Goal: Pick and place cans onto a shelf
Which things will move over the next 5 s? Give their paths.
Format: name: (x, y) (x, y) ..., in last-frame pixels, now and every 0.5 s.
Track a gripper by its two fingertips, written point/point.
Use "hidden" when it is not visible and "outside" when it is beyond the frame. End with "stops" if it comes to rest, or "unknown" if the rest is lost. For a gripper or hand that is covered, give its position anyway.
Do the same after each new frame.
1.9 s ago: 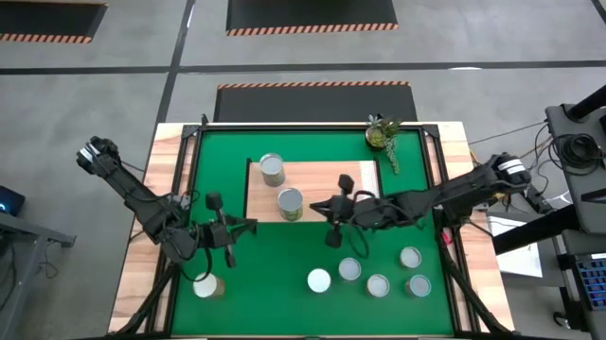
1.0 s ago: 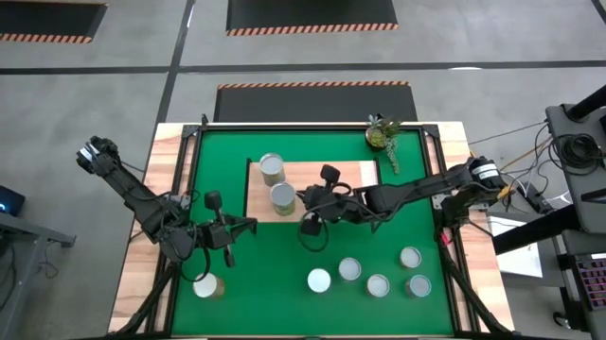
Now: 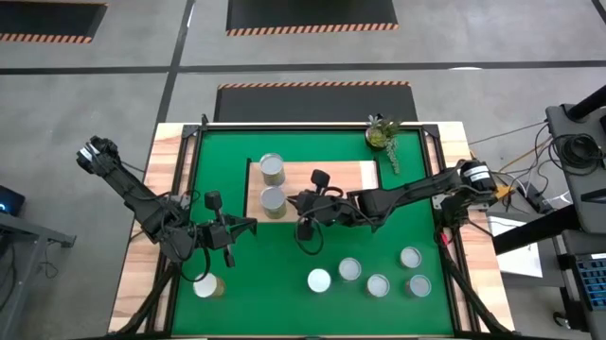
robot's left gripper: (256, 220)/(256, 220) (251, 210)/(251, 210) (257, 199)/(257, 199) (259, 194)/(259, 194) (260, 195)/(260, 195) (262, 198)/(262, 198) (262, 200)/(262, 200) (262, 202)/(262, 202) (262, 202)/(262, 202) (261, 192)/(261, 192) (264, 199)/(264, 199)

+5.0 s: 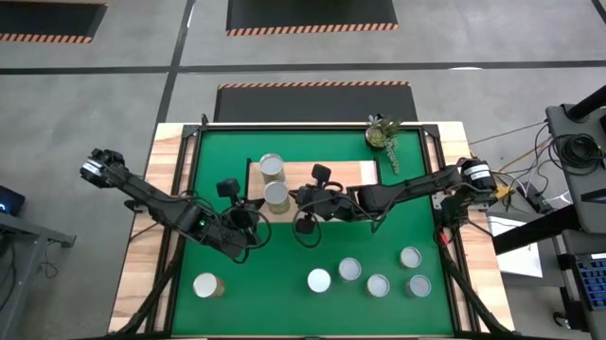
robot's left gripper: (264, 199)/(264, 199) (260, 204)/(260, 204) (252, 205)/(252, 205) (247, 199)/(247, 199) (247, 198)/(247, 198) (246, 194)/(246, 194) (246, 194)/(246, 194) (246, 194)/(246, 194) (246, 194)/(246, 194) (248, 198)/(248, 198) (254, 204)/(254, 204)
robot's right gripper: (289, 192)/(289, 192) (288, 194)/(288, 194) (287, 197)/(287, 197) (284, 197)/(284, 197) (283, 197)/(283, 197) (288, 183)/(288, 183) (284, 167)/(284, 167) (281, 167)/(281, 167) (293, 209)/(293, 209) (328, 272)/(328, 272) (353, 280)/(353, 276)

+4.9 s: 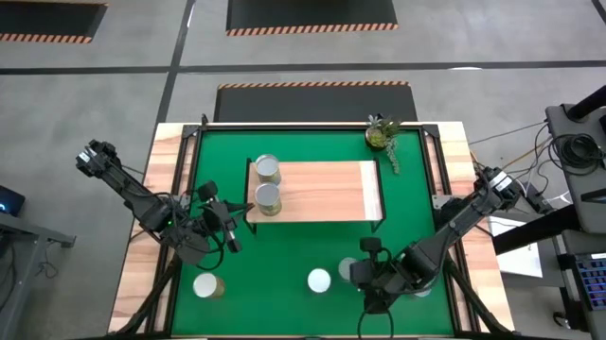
short silver-top can: (349, 270) (349, 270) (349, 270) (348, 269) (347, 269) (342, 263) (330, 242) (319, 210) (319, 200) (328, 199) (327, 200)
robot's right gripper: (353, 278)/(353, 276) (354, 283)/(355, 263) (356, 285)/(358, 260) (352, 281)/(355, 257) (347, 280)/(349, 259) (349, 280)/(350, 259) (329, 249)/(331, 227) (318, 218)/(321, 197) (319, 208)/(322, 188) (326, 207)/(330, 187) (326, 208)/(330, 187)

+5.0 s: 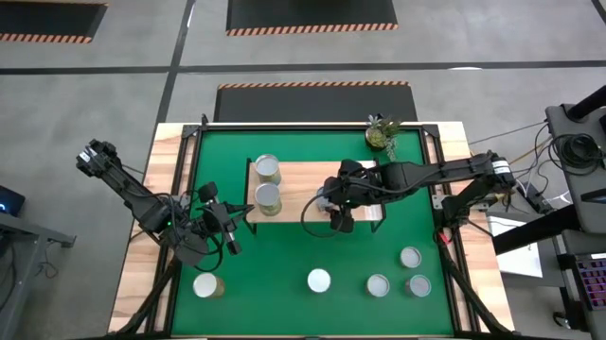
short orange-label can: (377, 286) (377, 286) hidden hidden hidden hidden hidden hidden (370, 243) (363, 204) (358, 175)
robot's right gripper: (326, 208)/(330, 187) (324, 208)/(329, 183) (337, 245)/(343, 220) (362, 291)/(377, 272) (369, 299)/(384, 281) (373, 295)/(387, 278) (372, 297)/(385, 279) (375, 296)/(386, 280) (370, 263)/(382, 246) (356, 209)/(369, 192) (355, 175)/(368, 159)

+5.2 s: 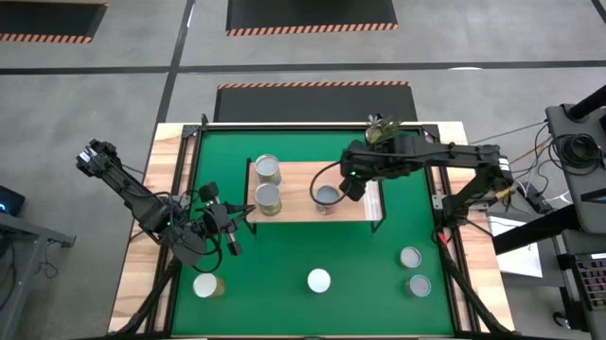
robot's right gripper: (351, 176)/(364, 160) (346, 184)/(356, 168) (345, 183)/(357, 165) (343, 184)/(356, 165) (334, 192)/(343, 177) (362, 252)/(367, 239) (386, 263)/(393, 252) (399, 263)/(408, 255) (411, 282)/(428, 269) (416, 292)/(436, 280) (412, 295)/(431, 283)

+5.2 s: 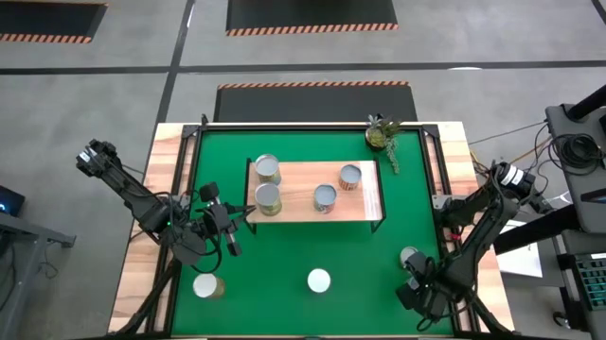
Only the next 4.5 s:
short pink-label can: (417, 286) (413, 287) (395, 284) (361, 249) (357, 214) (356, 206) stops
robot's right gripper: (411, 296)/(430, 285) (414, 297)/(429, 288) (392, 294)/(406, 284) (356, 261)/(365, 247) (356, 218)/(367, 203) (352, 214)/(363, 197) (350, 215)/(362, 198) (346, 212)/(357, 194) (352, 201)/(353, 199) (351, 201)/(351, 200)

